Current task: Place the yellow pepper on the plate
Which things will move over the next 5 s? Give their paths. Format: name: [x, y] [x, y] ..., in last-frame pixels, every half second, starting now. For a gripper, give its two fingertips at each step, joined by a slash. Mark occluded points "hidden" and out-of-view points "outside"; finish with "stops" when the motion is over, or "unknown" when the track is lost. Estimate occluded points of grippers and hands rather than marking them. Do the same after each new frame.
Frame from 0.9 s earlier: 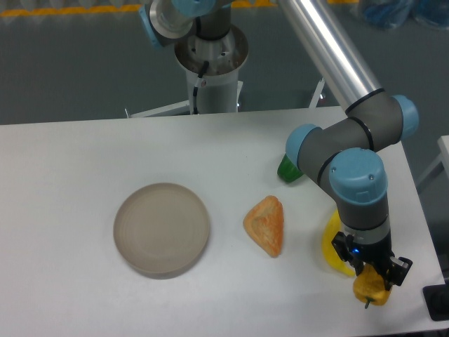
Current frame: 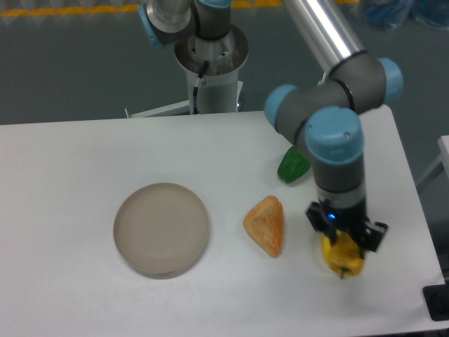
yellow pepper: [344, 254] [266, 233] [204, 223] [177, 225] [170, 224] stops
gripper: [356, 252]/[338, 245] [273, 226]/[256, 221] [203, 223]/[185, 220] [187, 223]/[171, 220] [180, 225]/[165, 221] [177, 225]/[162, 220] [181, 226]/[155, 218] [187, 224]/[151, 213] [240, 214]/[202, 203] [330, 204]/[289, 192] [346, 210]/[303, 198]

